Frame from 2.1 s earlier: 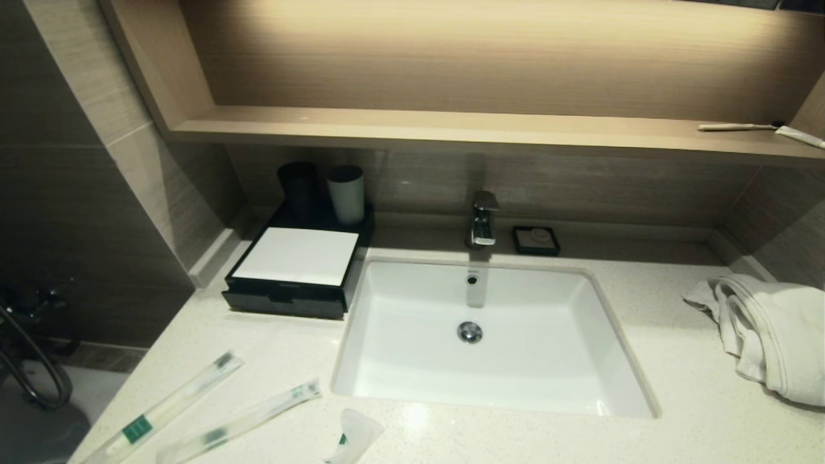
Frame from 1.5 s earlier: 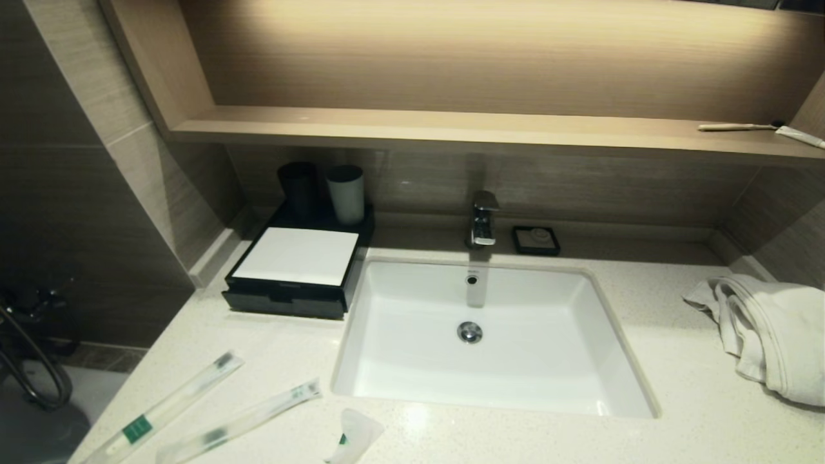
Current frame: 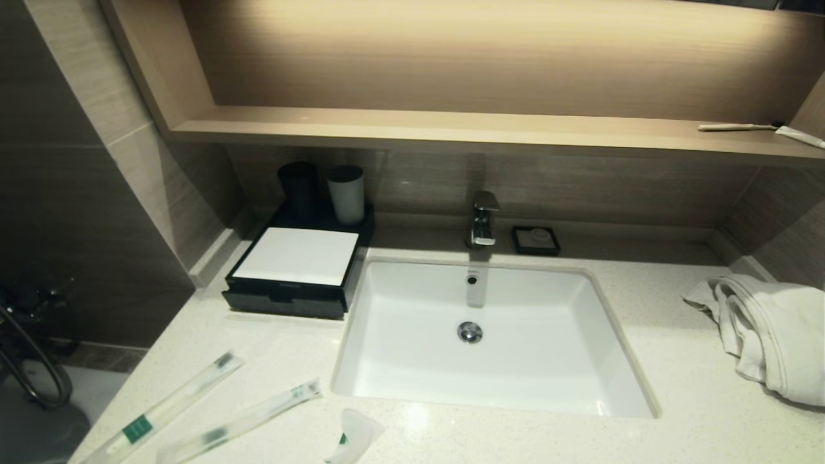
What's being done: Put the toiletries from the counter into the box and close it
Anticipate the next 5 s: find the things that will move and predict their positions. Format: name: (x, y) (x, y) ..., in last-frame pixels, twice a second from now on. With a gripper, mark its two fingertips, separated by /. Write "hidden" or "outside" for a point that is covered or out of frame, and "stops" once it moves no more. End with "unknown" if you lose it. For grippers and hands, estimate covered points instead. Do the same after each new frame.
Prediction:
robot's left gripper: outside (44, 311)/(46, 312) (167, 284)/(169, 284) (224, 291)/(226, 291) (254, 292)/(255, 292) (267, 298)/(268, 298) (271, 300)/(272, 300) (275, 301)/(277, 301) stops

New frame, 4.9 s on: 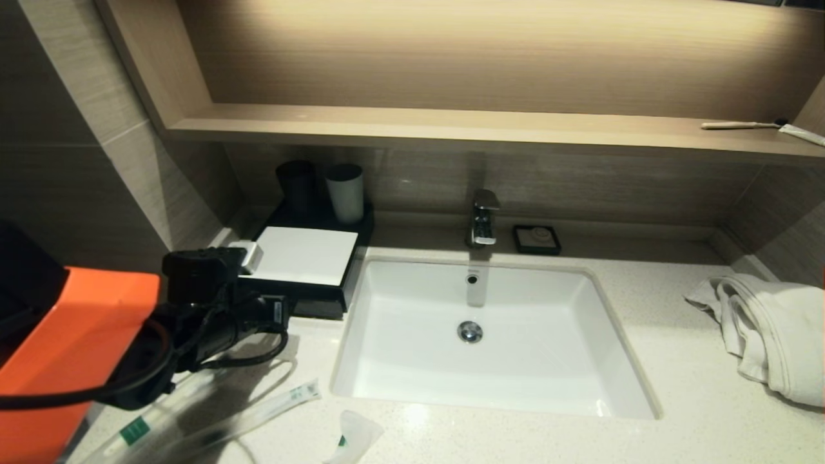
black box drawer: (294, 277) (294, 277) (294, 277) (294, 277) (293, 279) (292, 280) (287, 289) (283, 298) (280, 304) (277, 309) (276, 311)
robot's left gripper: (279, 301)/(281, 301) (280, 300)/(282, 301) (282, 299)/(283, 299) (282, 299)/(284, 299) (284, 298)/(285, 298) (283, 302)/(284, 302) (278, 311)/(279, 311) (272, 320)/(273, 320) (265, 329)/(266, 330) (261, 338)/(262, 338) (257, 345)/(258, 345)

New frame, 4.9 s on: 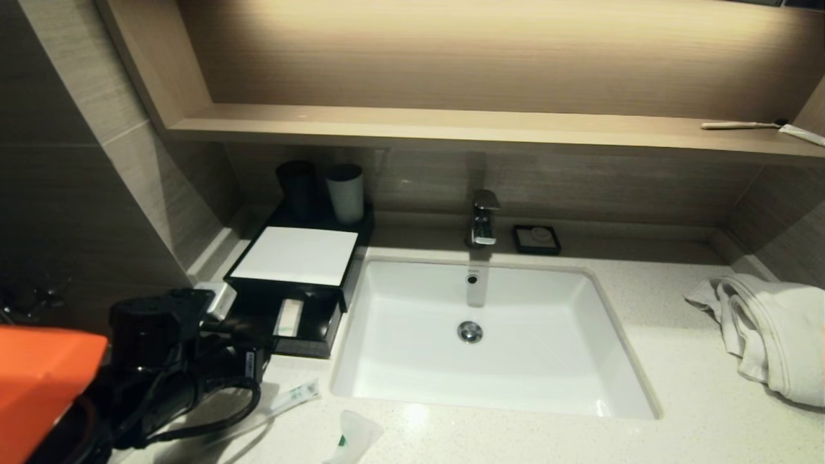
black box drawer: (276, 311) (276, 311) (276, 311) (276, 311) (276, 311) (276, 311) (275, 312) (274, 313) (273, 314) (269, 322) (267, 326)
robot's left gripper: (258, 344)/(259, 344) (252, 348)/(254, 348) (258, 330)/(260, 330) (264, 327)/(266, 327) (266, 321)/(267, 321) (260, 325)/(262, 326) (263, 332)/(265, 333) (262, 336)/(263, 336) (260, 340)/(261, 341) (253, 349)/(255, 349) (245, 357)/(246, 357)

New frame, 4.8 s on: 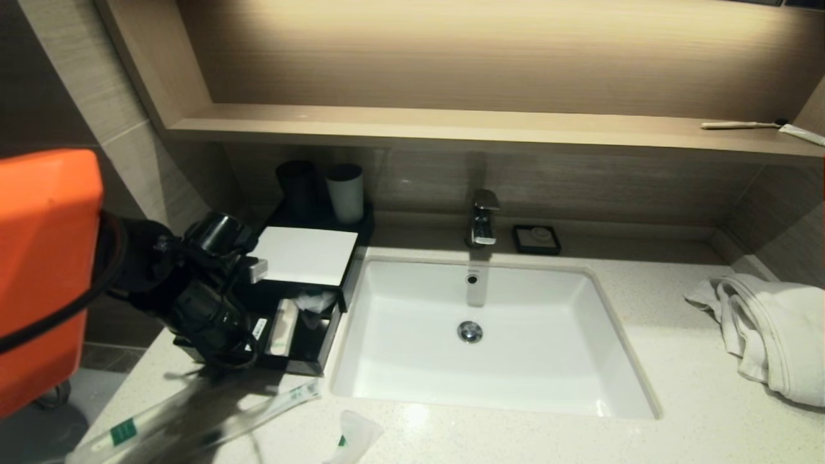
robot's left gripper: (248, 355)/(249, 355) (242, 357)/(244, 357) (216, 344)/(218, 345) (114, 408)/(117, 409) (71, 445)/(73, 446) outside outside outside outside outside (54, 451)/outside

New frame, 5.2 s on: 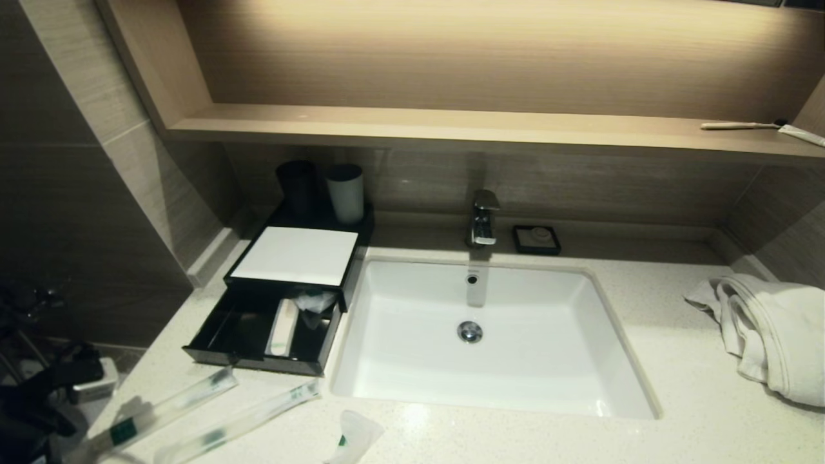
robot's left gripper: (67, 440)/outside (89, 429)/outside (95, 422)/outside (94, 424)/outside (95, 426)/outside (94, 428)/outside (95, 429)/outside (92, 429)/outside (91, 444)/outside outside outside

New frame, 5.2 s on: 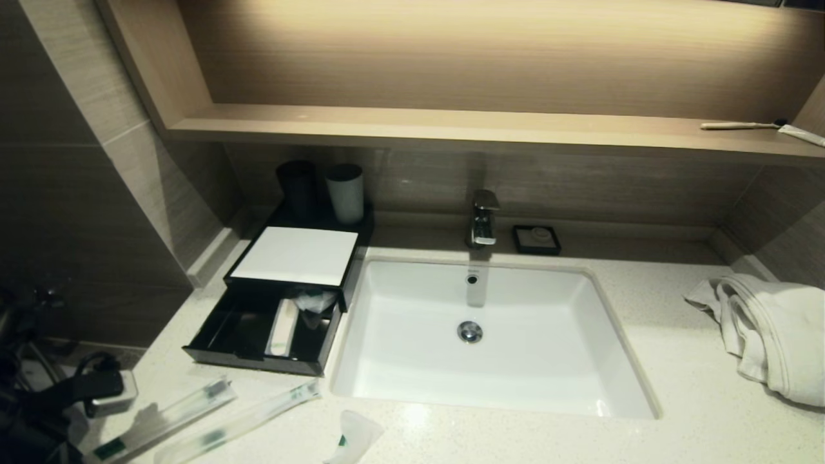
wrapped toothbrush with green label: (143, 432) (127, 417) (112, 352) (132, 338) (148, 354) (164, 371) (182, 361) (203, 346) (221, 333) (232, 324) (239, 321)
robot's left gripper: outside outside (48, 412)/(49, 414) (86, 399)/(88, 399) (117, 426)/(119, 426) (116, 426)/(117, 426) (141, 403)/(142, 403) (167, 385)/(168, 385) (192, 364)/(193, 364) (204, 353)/(205, 353) (221, 345)/(222, 345)

